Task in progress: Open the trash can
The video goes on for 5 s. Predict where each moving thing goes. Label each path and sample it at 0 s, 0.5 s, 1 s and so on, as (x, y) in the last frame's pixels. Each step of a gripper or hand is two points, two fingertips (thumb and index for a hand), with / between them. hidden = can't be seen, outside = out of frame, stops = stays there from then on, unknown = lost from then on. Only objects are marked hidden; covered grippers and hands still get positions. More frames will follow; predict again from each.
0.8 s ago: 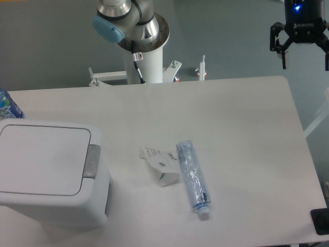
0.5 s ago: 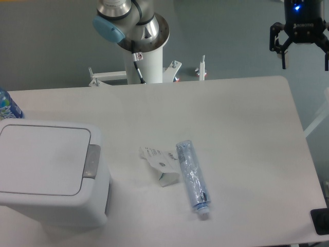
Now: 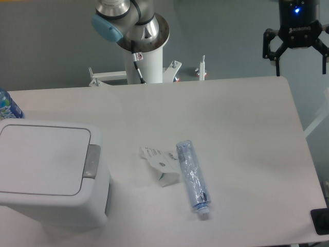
white trash can lid: (41, 160) (41, 160) (41, 160) (41, 160) (41, 160) (41, 160) (41, 160) (41, 160) (40, 160) (40, 160) (16, 140)
clear plastic bottle: (193, 177) (193, 177) (193, 177) (193, 177) (193, 177) (196, 179) (197, 180) (197, 180) (197, 181) (200, 183) (202, 182)
human hand: outside outside outside outside (193, 218)/(214, 211) (207, 215)/(217, 214) (212, 217)/(218, 219) (211, 217)/(216, 219) (203, 217)/(212, 217) outside outside
gripper: (322, 73)/(279, 75) (316, 89)/(272, 96) (246, 122)/(206, 125) (191, 140)/(153, 138) (150, 157)/(114, 152) (138, 164)/(102, 159) (137, 167)/(101, 162) (137, 168)/(101, 164) (134, 169)/(99, 165) stops

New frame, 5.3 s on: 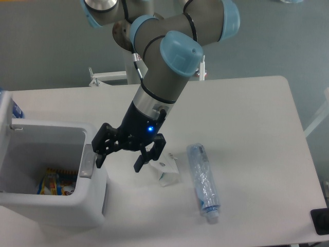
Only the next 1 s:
white trash can lid: (3, 129) (2, 140) (2, 140)
gripper: (135, 169)/(99, 165) (136, 169)/(99, 165) (169, 165)/(129, 164)

